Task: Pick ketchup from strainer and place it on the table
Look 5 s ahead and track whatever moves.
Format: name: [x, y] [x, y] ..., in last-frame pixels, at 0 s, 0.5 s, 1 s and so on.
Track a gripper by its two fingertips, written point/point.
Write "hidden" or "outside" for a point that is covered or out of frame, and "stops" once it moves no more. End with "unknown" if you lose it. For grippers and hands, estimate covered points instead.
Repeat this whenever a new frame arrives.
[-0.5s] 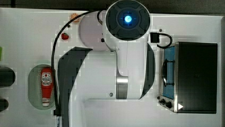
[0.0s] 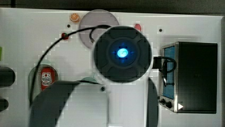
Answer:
red ketchup bottle: [47, 85] [47, 85] [47, 85] [47, 85] [47, 85] [47, 85] [48, 84] [50, 83] [47, 80] [43, 72] [92, 50]
gripper: [125, 77]/[107, 59] [88, 73]/[66, 61] [46, 85]/[25, 81] [35, 86]/[15, 85] [49, 85]/[32, 84] [56, 86]/[40, 86] [56, 78]/[41, 76] [53, 79]/[43, 78] [47, 82]/[35, 80] [43, 71]/[30, 67] [99, 49]/[86, 45]

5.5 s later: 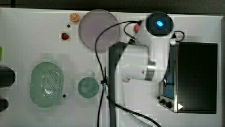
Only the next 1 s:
red ketchup bottle: [140, 62] [130, 67] [120, 72]
gripper: [148, 57]/[136, 51] [140, 64]/[129, 59] [125, 73]/[115, 69]

